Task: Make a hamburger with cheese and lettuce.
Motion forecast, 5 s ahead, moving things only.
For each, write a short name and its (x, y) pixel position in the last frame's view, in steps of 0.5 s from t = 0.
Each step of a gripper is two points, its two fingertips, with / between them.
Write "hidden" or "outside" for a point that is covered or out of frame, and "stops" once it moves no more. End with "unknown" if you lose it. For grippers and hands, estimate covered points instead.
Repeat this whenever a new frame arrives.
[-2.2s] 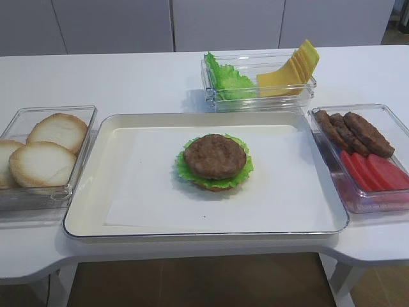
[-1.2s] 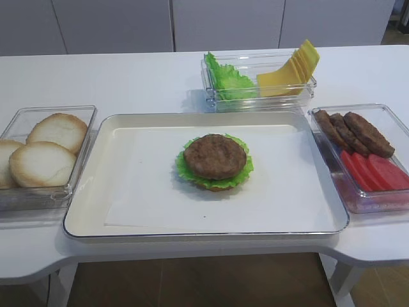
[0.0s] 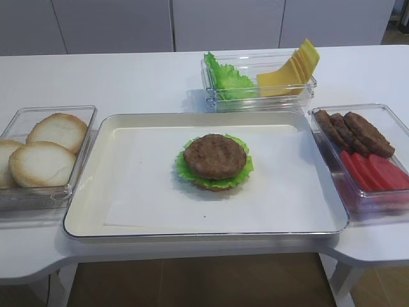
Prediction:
robot's right gripper: outside (362, 8)/(394, 18) (326, 5)/(351, 17) (321, 27)/(340, 40) (309, 40)/(325, 50) (305, 48)/(318, 57) (306, 48)/(313, 53) (306, 51)/(309, 53) (303, 45)/(306, 48) stops

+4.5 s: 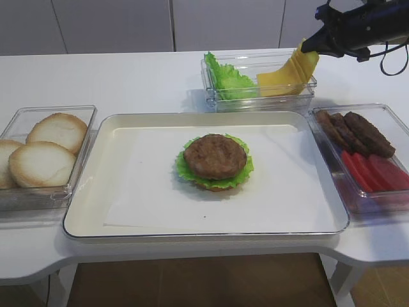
yellow cheese slice: (306, 63) (306, 60) (306, 49) (307, 37) (305, 41) (303, 45) (284, 57) (282, 49) (303, 23) (322, 38) (302, 59)
robot's right gripper: (305, 48)/(305, 48) (303, 46)/(303, 47) (304, 33)/(304, 33) (307, 14)/(307, 14) (309, 2)/(309, 2) (303, 24)/(303, 24) (283, 39)/(283, 39) (285, 25)/(285, 25) outside (327, 1)/(327, 1) (320, 25)/(321, 26)

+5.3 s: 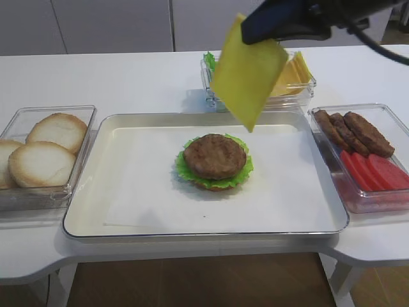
yellow cheese slice: (248, 73) (199, 115) (189, 138) (192, 131) (198, 134) (198, 142) (199, 150) (200, 147) (206, 140) (210, 139) (210, 152)
robot's right gripper: (245, 33)/(245, 34) (188, 94)/(188, 94) (184, 109)/(184, 109) (188, 103)/(188, 103) (194, 106)/(194, 106) (186, 107)/(186, 107) (196, 122)/(196, 122) (197, 115)/(198, 115) (208, 111)/(209, 111) (217, 112)/(217, 112) (220, 128)/(220, 128)

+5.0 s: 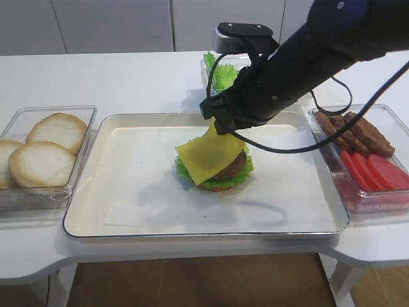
robot's right gripper: (220, 128)/(220, 128) (226, 129)/(226, 129) (226, 127)/(226, 127) (221, 131)/(221, 131) (212, 132)/(229, 129) (208, 125)/(234, 120) (274, 126)/(305, 116) (352, 96)/(386, 93) (407, 88)/outside outside outside

